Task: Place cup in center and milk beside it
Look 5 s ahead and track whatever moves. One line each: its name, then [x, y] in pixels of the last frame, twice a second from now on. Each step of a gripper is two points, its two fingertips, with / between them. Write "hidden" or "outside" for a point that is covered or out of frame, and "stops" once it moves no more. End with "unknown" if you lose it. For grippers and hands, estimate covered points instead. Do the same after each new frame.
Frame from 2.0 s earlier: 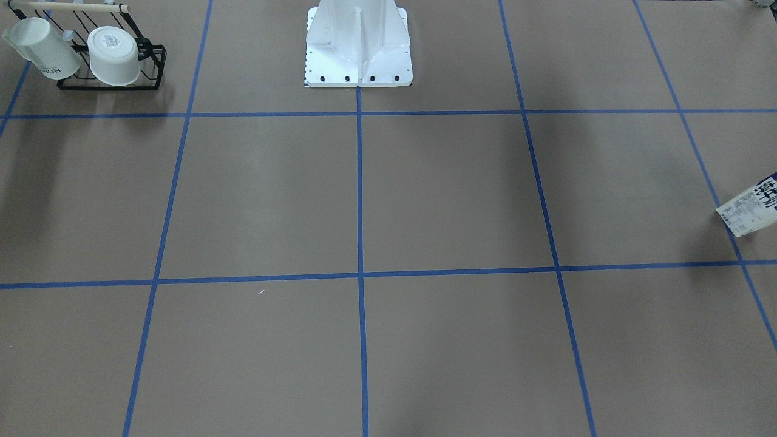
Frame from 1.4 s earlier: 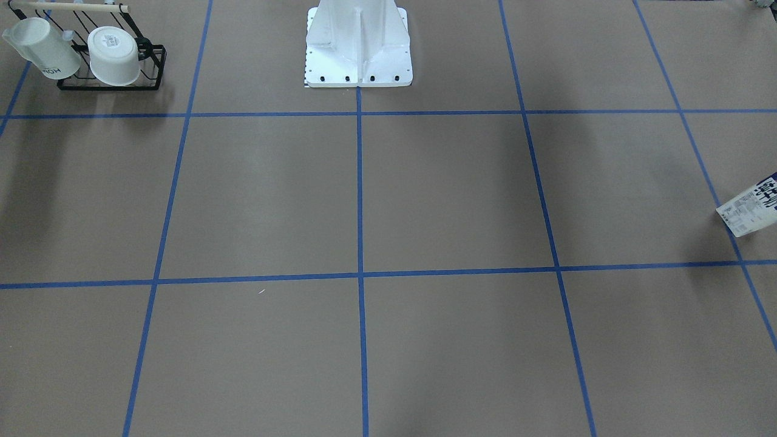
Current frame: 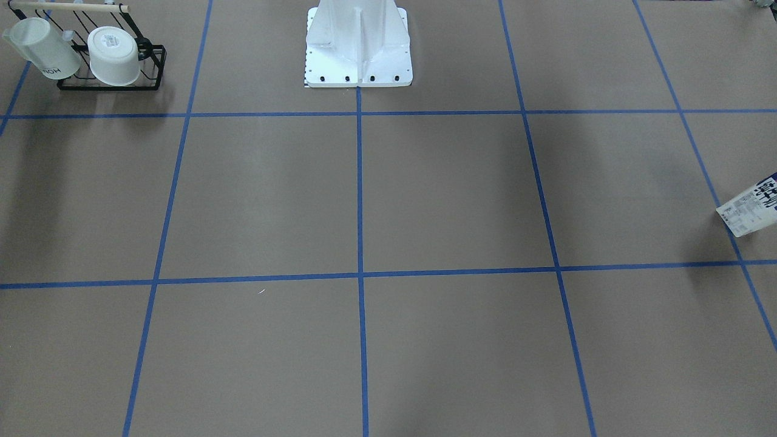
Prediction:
white mug with lettering: hidden hidden hidden hidden hidden hidden hidden hidden [99, 219] [240, 200] [300, 188]
robot's right gripper: outside outside outside outside outside outside outside outside [109, 215]/[107, 215] [279, 193]/[278, 192] [322, 195]/[321, 193]

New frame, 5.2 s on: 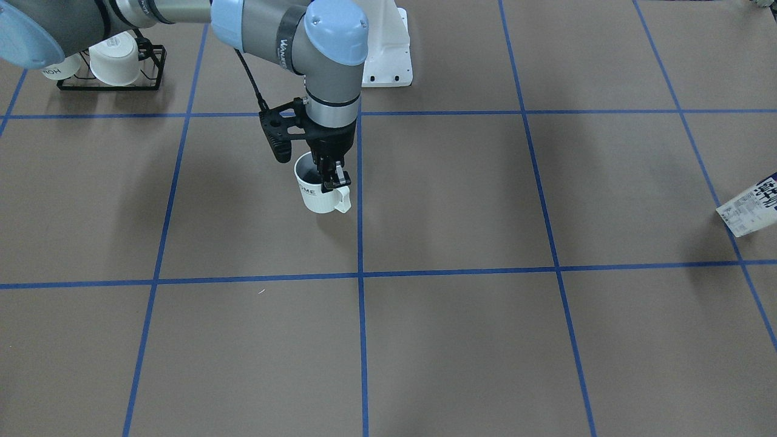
white mug with lettering: [321, 185] [336, 187] [351, 189] [364, 191] stops
robot's right gripper: [330, 187]/[329, 186] [369, 176]/[369, 174] [365, 187]/[365, 186] [373, 198]/[369, 190] [368, 184]/[341, 151] [252, 206]/[201, 181] [13, 219]/outside outside outside stops

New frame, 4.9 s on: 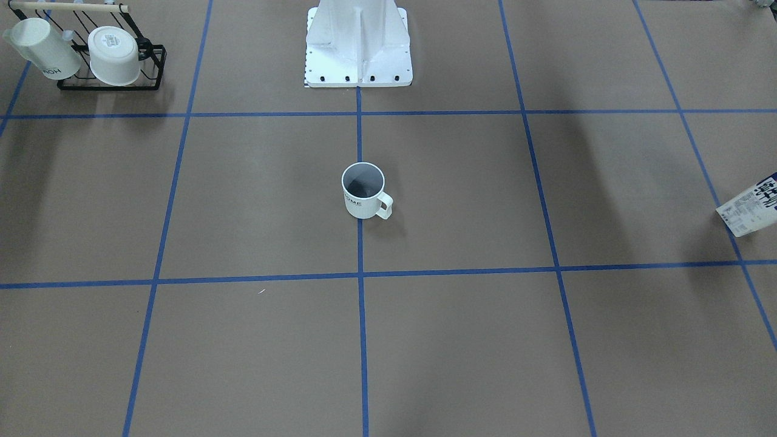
blue and white milk carton: [756, 205] [756, 205] [755, 204] [754, 202] [753, 200] [735, 190] [636, 189] [537, 188] [449, 184] [429, 178] [411, 172]
robot's left gripper: outside outside outside outside outside outside [723, 177]/[698, 175] [561, 186]/[537, 185] [469, 170]/[444, 171] [434, 161]/[410, 161] [427, 157]/[400, 157]

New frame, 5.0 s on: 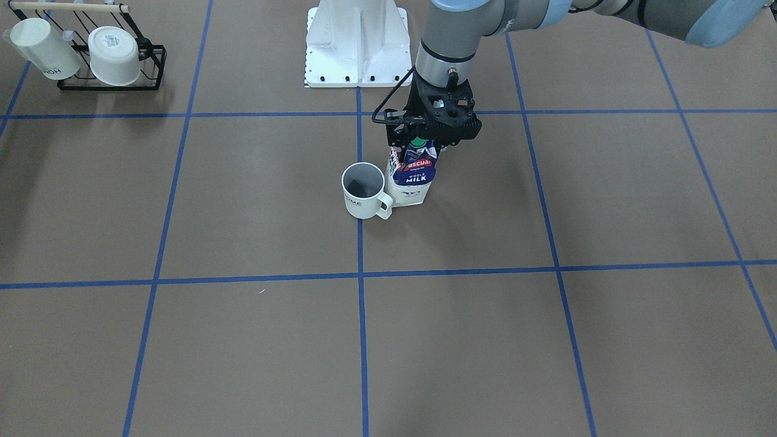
robot's left gripper: [428, 157]/[399, 157] [437, 150]/[390, 150] [451, 150]/[402, 148] [532, 172]/[479, 168] [689, 188]/[631, 178] outside/[746, 167] outside outside outside outside outside

